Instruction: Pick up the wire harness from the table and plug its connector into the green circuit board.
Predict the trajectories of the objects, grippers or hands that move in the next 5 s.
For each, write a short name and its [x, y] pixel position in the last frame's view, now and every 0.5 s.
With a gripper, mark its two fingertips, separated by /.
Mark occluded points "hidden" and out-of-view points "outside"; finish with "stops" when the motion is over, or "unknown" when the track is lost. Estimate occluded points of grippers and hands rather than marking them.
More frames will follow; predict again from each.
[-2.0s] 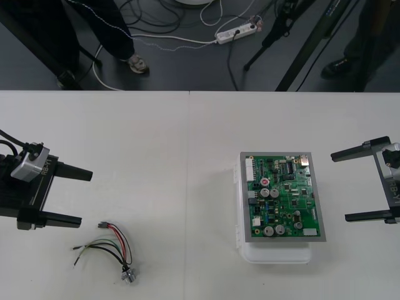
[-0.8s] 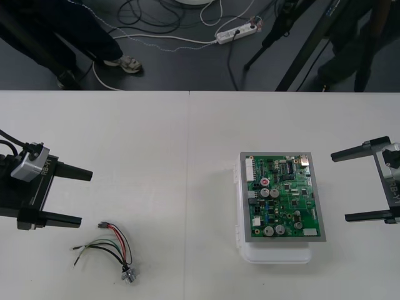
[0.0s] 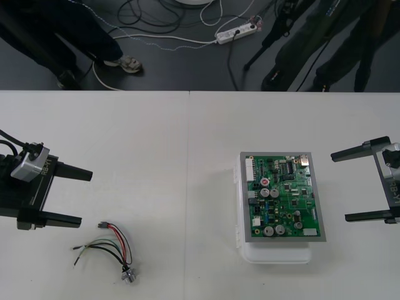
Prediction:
robot's left gripper: [77, 222]/[88, 182] [77, 222]/[88, 182] [77, 222]/[88, 182] [77, 222]/[88, 182] [76, 232]/[87, 192] [73, 238]/[87, 194] [54, 240]/[80, 199] [54, 230]/[86, 208] [65, 233]/[98, 230] [79, 221]/[102, 246] [97, 232]/[103, 269]
robot's right gripper: [343, 211]/[331, 159] [343, 211]/[331, 159] [343, 214]/[331, 162] [341, 219]/[330, 168] [332, 218]/[322, 164] [315, 221]/[307, 167] [307, 218]/[301, 163] [305, 211]/[301, 157] [302, 201]/[301, 146] [294, 191]/[290, 138] [292, 187]/[289, 133]

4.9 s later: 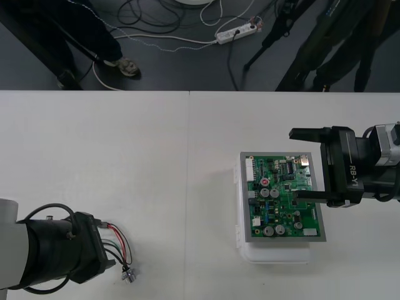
robot's left gripper: [93, 229]/[105, 264] [109, 227]/[102, 266] [117, 212]/[99, 244] [118, 226]/[97, 255] [117, 253]/[92, 282] [128, 257]/[108, 289] [136, 257]/[116, 287] [134, 261]/[119, 284] [129, 269]/[121, 280] [126, 267]/[119, 279] [112, 255]/[106, 268]
robot's right gripper: [292, 188]/[289, 134] [288, 185]/[284, 131] [276, 190]/[270, 138] [276, 190]/[271, 137] [280, 189]/[274, 136] [283, 189]/[277, 137] stops

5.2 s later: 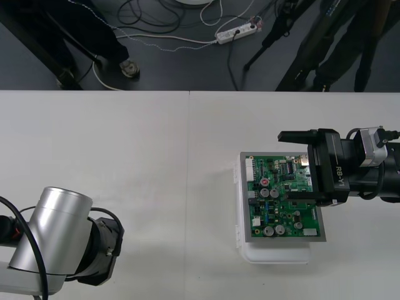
multicolored wire harness: hidden hidden [99, 209] [103, 186] [117, 170] [134, 178] [151, 185] [172, 187] [184, 179] [194, 197] [215, 215]
robot's left gripper: [108, 248]/[103, 262] [114, 221]/[113, 235] [114, 187]/[118, 199] [115, 155]/[122, 162] [107, 132]/[111, 131] [114, 121]/[111, 113] [128, 141]/[122, 127] [160, 177]/[155, 161] [175, 198]/[170, 183] [191, 241]/[189, 226] [202, 259]/[202, 248]
robot's right gripper: [283, 189]/[278, 137] [283, 189]/[278, 137] [283, 189]/[278, 136] [285, 188]/[279, 135] [285, 188]/[279, 135] [285, 187]/[279, 135] [288, 185]/[281, 133] [289, 185]/[281, 133] [290, 184]/[282, 133] [298, 183]/[289, 131] [303, 182]/[291, 131]

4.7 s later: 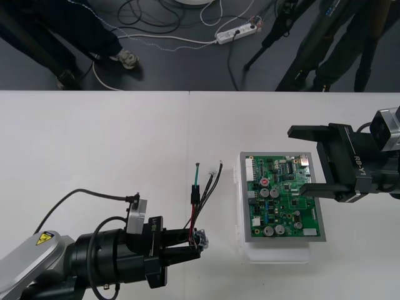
multicolored wire harness: [200, 210] [225, 218] [249, 226] [266, 233] [272, 233] [275, 230] [275, 229] stops
robot's left gripper: [195, 253]/[194, 240] [209, 266]/[210, 253] [233, 281]/[234, 271] [243, 292]/[244, 282] outside/[242, 293] [241, 299]/[244, 289] stops
robot's right gripper: [300, 182]/[289, 132] [306, 182]/[293, 130] [320, 179]/[304, 128] [335, 174]/[315, 122] [345, 175]/[321, 122] [347, 180]/[318, 126] [350, 206]/[306, 142] [340, 219]/[289, 152] [321, 225]/[264, 157] [332, 209]/[266, 143] [339, 198]/[272, 135]

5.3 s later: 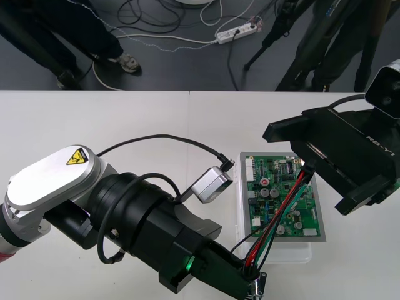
multicolored wire harness: [273, 226] [273, 226] [273, 226] [272, 221] [270, 212] [277, 199] [295, 190] [314, 184] [316, 185] [297, 197] [273, 176]
robot's left gripper: [241, 297]/[244, 287] [241, 297]/[244, 287] [241, 297]/[245, 287] [242, 297]/[247, 285] [246, 295]/[253, 267] [252, 280]/[259, 248] [233, 227]/[240, 188] [186, 207]/[196, 167] [156, 194]/[169, 150] [166, 185]/[173, 141] [173, 187]/[178, 131]
robot's right gripper: [339, 198]/[272, 135] [330, 193]/[280, 146] [306, 177]/[298, 169] [307, 175]/[299, 167] [307, 172]/[299, 164] [316, 162]/[308, 156] [347, 158]/[340, 151] [361, 159]/[354, 152] [366, 158]/[359, 152] [337, 177]/[331, 169] [300, 158]/[297, 151]

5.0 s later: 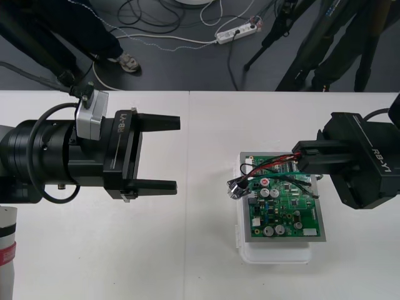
multicolored wire harness: [273, 176] [261, 172] [250, 168] [244, 163] [242, 165] [240, 170] stops
robot's left gripper: [173, 187]/[178, 131] [176, 190]/[183, 130] [194, 191]/[201, 130] [208, 184]/[213, 123] [221, 181]/[226, 117] [236, 183]/[240, 119] [242, 192]/[247, 127] [242, 192]/[247, 128] [241, 193]/[246, 131] [242, 193]/[246, 132] [244, 164]/[244, 157]
robot's right gripper: [300, 158]/[297, 151] [279, 147]/[277, 139] [264, 146]/[264, 138] [260, 146]/[260, 137] [255, 150]/[255, 142] [250, 156]/[250, 148] stops

